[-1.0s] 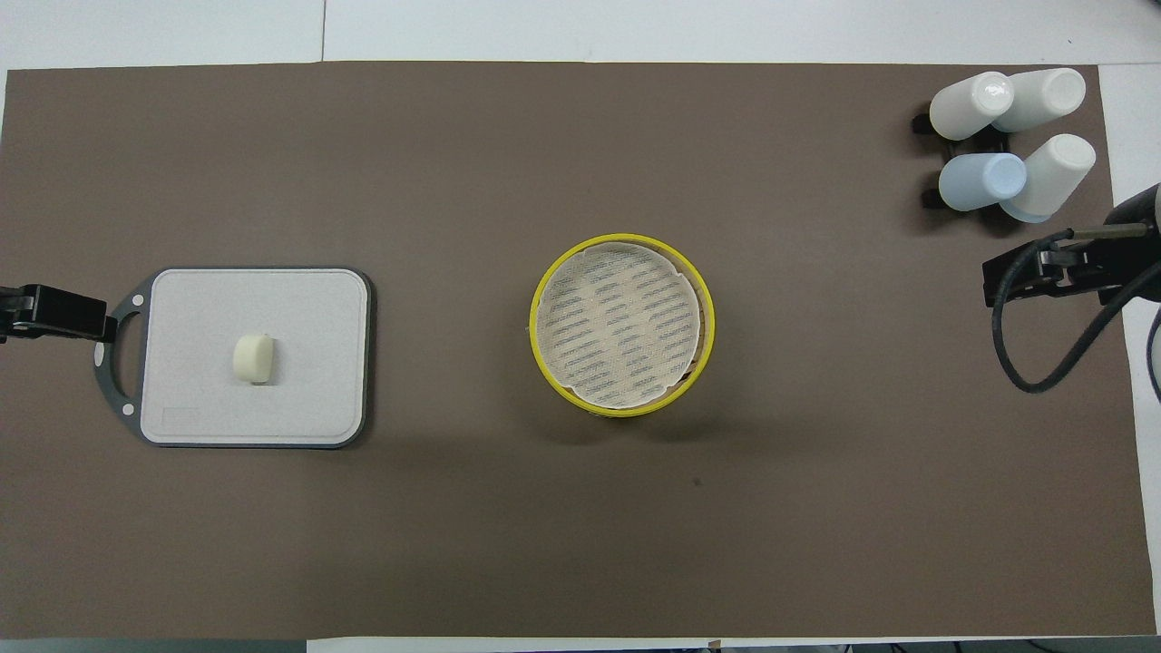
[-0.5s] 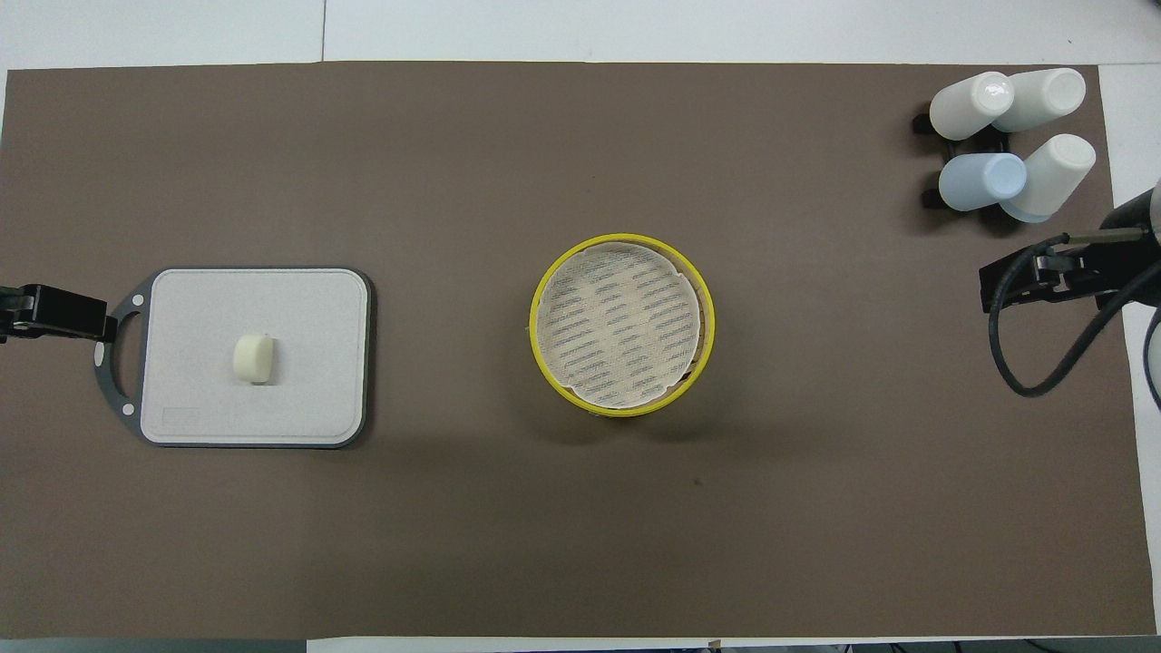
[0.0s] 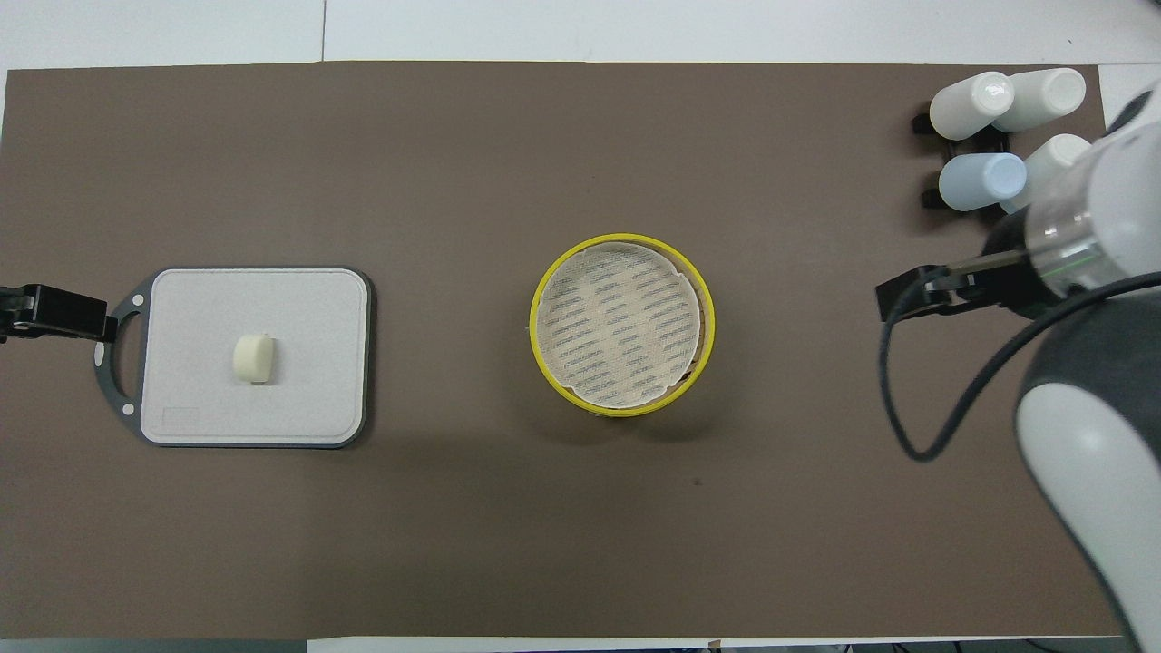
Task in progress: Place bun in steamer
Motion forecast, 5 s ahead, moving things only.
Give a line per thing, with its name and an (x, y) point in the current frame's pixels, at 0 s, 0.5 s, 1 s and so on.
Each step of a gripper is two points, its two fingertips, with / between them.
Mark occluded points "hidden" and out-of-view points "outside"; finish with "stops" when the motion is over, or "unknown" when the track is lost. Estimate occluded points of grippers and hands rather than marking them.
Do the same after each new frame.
white bun: (254, 357) (254, 357) (254, 357) (254, 357) (254, 357) (257, 354) (261, 303) hidden hidden hidden (619, 352)
yellow-rimmed woven steamer lid: (622, 325) (622, 325) (622, 325) (622, 325) (622, 325) (627, 334) hidden (1000, 278) (982, 279) (978, 279) (938, 265)
robot's left gripper: (104, 329)/(4, 332) (122, 326)/(26, 329) (244, 362)/(173, 363) (281, 362)/(217, 362) (282, 361)/(231, 361) (274, 362)/(247, 362) (272, 301)/(242, 307) (533, 293)/(505, 305) (629, 353)/(603, 360) (645, 346)/(588, 365) (522, 293)/(455, 322)
robot's right gripper: (992, 295)/(889, 310) (630, 321)/(549, 326) (588, 342)/(515, 349) (574, 352)/(534, 356) (568, 351)/(529, 355) (542, 350)/(535, 351) (646, 306)/(639, 306) (875, 292)/(867, 293) (903, 302)/(896, 305) (901, 304)/(893, 306) (868, 298)/(860, 300)

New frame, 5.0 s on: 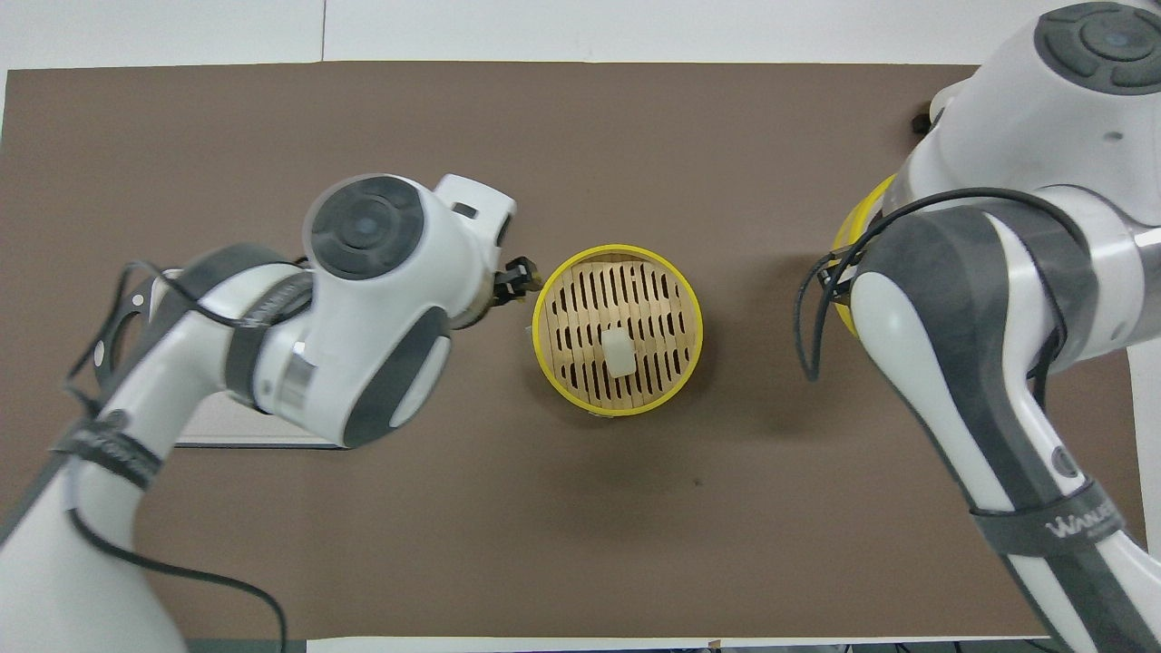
yellow-rimmed woven steamer lid: (938, 265) (678, 309) (651, 323) (629, 329) (623, 330) stops
robot's left gripper: (518, 292)/(451, 321) (242, 280)/(159, 304) (165, 331)/(75, 333) (150, 339)/(59, 338) (138, 330)/(45, 329) stops
robot's right gripper: (866, 297)/(859, 300) (575, 338)/(568, 339) (569, 337)/(563, 338) (543, 342)/(536, 343) (537, 338)/(530, 339) (537, 327)/(531, 327) (538, 321)/(532, 320) (536, 313)/(530, 313) (541, 299)/(511, 297) (567, 307)/(497, 305) (821, 299)/(730, 309)

